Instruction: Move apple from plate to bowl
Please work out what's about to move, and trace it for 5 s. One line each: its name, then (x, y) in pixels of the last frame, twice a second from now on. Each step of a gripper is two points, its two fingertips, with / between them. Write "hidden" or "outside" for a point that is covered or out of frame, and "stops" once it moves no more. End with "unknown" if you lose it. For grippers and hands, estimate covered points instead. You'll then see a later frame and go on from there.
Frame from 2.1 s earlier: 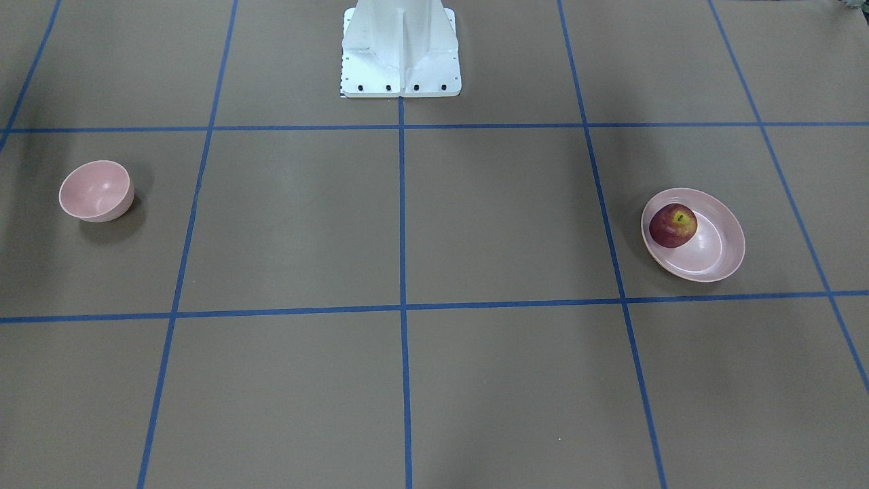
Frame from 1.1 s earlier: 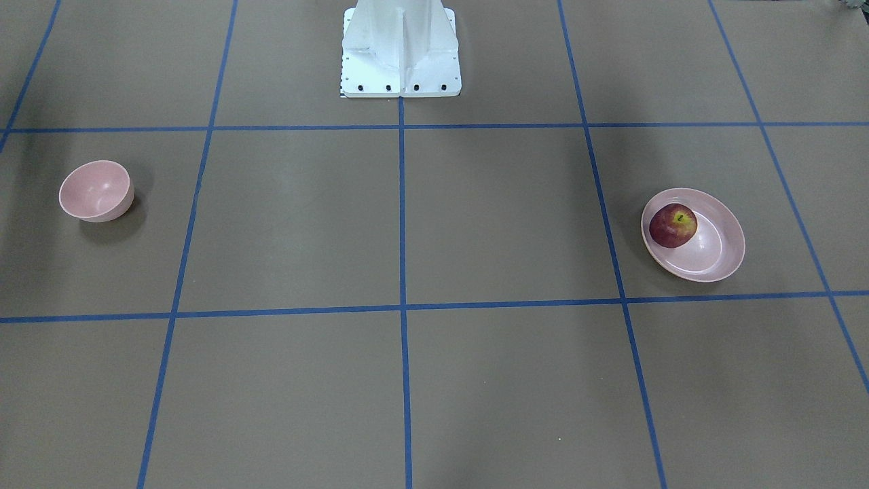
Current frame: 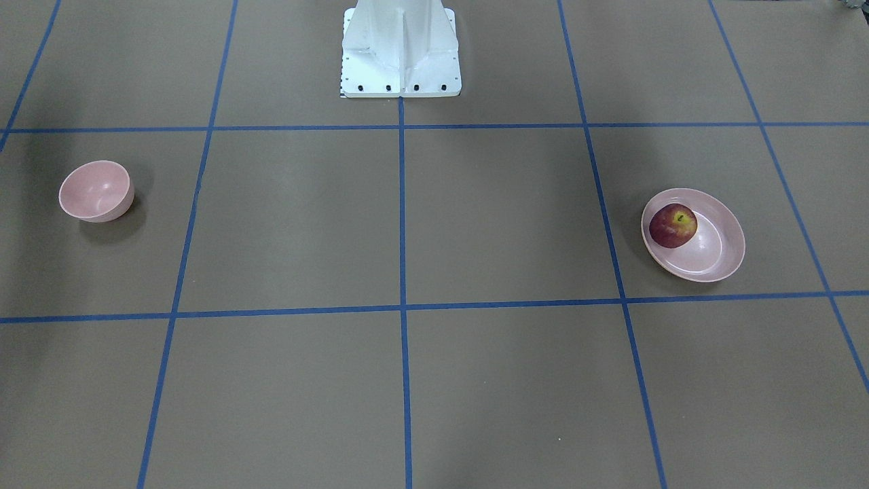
small pink bowl: (96, 192) (96, 192) (96, 192) (96, 192) (98, 191) (110, 189) (124, 190) (150, 203) (177, 216) (211, 220) (249, 220)
robot's left gripper: outside outside outside outside outside outside/(868, 173) (852, 192)/(801, 189) (792, 201)/(743, 201) (751, 215)/(704, 217) (728, 228)/(682, 231) (715, 231)/(669, 233)
robot's right gripper: outside (32, 210)/outside (77, 190)/(32, 205) (87, 190)/(44, 203) (88, 196)/(64, 203) (83, 198)/(81, 198) (96, 199)/(95, 199) (120, 213)/(118, 214) (149, 226)/(147, 226) (186, 227)/(184, 227) (220, 226)/(218, 226)

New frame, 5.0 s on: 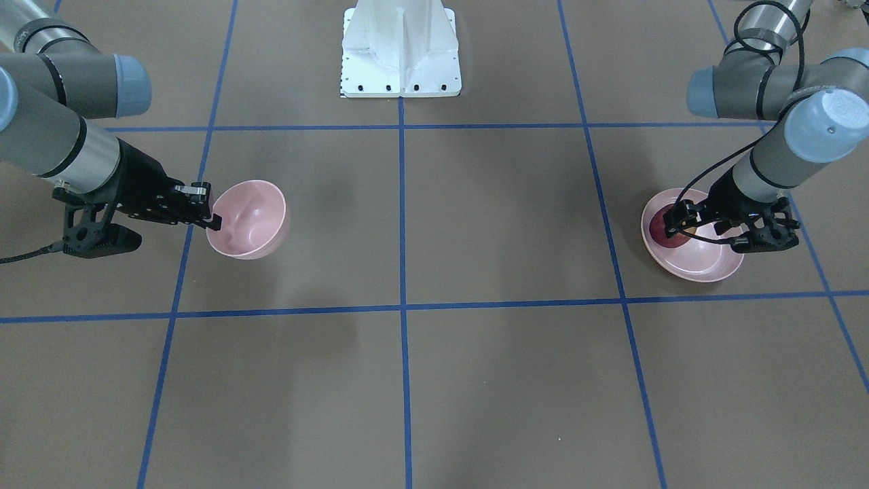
small pink bowl: (248, 220) (271, 222) (293, 227) (313, 234) (331, 239) (353, 247) (375, 255) (395, 261) (408, 266) stops
red apple: (673, 225) (673, 225) (673, 225) (673, 225) (667, 221) (658, 210) (649, 199) (641, 198) (625, 197) (577, 201) (490, 228)
robot's left gripper: (715, 231)/(669, 233) (703, 230)/(658, 231) (701, 229)/(656, 231) (698, 227)/(654, 229) (691, 226)/(651, 227) (694, 206)/(654, 207) (672, 195)/(627, 197) (662, 194)/(616, 196) (655, 193)/(610, 196) (597, 193)/(552, 198) (501, 218)/(457, 224)
robot's right gripper: (219, 226)/(217, 226) (238, 226)/(236, 227) (266, 231)/(264, 232) (287, 241)/(285, 241) (295, 241)/(294, 241) (316, 244)/(315, 245) (345, 258)/(343, 258) (369, 270)/(367, 270) (380, 268)/(374, 269) (388, 266)/(346, 271) (336, 283)/(282, 285)

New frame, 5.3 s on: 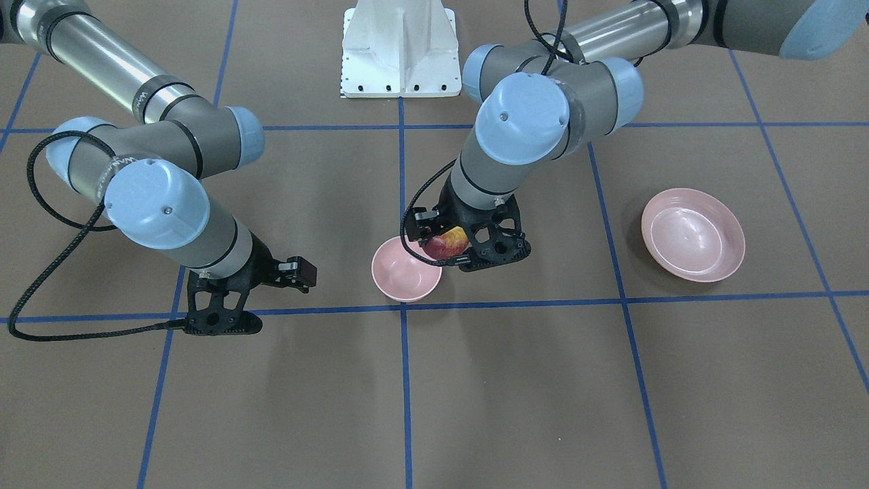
red apple: (444, 242) (423, 263) (412, 270) stops
robot's left gripper: (468, 232)/(424, 240) (438, 260)/(395, 268) (431, 262)/(390, 272) (431, 258)/(383, 270) (475, 255)/(424, 265) (647, 244)/(592, 245) outside/(819, 238) outside outside outside outside
robot's right gripper: (305, 287)/(251, 290) (263, 284)/(207, 287) (253, 283)/(197, 285) (256, 280)/(200, 283) (207, 293)/(147, 295) (74, 299)/(8, 306) outside outside outside outside outside

